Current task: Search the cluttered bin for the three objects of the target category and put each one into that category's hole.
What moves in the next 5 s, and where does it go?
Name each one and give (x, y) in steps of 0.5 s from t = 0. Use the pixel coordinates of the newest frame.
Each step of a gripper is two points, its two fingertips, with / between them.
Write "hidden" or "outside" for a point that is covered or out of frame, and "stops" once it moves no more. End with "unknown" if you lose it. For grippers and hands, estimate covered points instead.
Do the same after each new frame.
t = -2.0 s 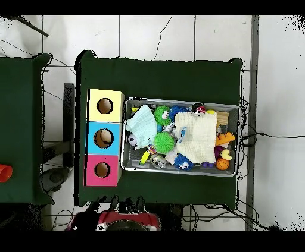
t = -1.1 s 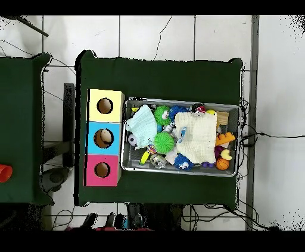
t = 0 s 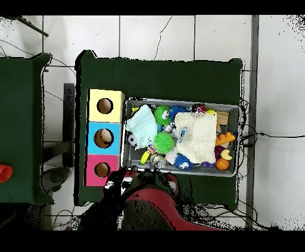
gripper: (139, 168)/(157, 169) (156, 145)/(172, 147) (164, 136)/(178, 138) (168, 132)/(180, 134) (168, 131)/(179, 132) (166, 135)/(176, 135) (163, 135)/(173, 136) (167, 121)/(177, 121) (170, 111)/(181, 111) (171, 108)/(181, 108) (167, 111)/(177, 111)

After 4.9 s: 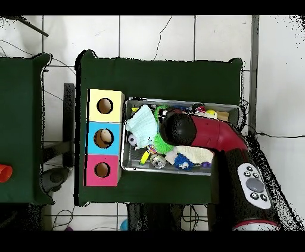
gripper: (168, 111)/(178, 111) (167, 112)/(176, 112) (166, 112)/(176, 112) (164, 110)/(174, 110) (153, 108)/(163, 107) (149, 108)/(159, 107) (151, 111)/(161, 110) (152, 111)/(162, 110) (152, 113)/(162, 112) (153, 116)/(163, 115) (156, 119)/(165, 118)

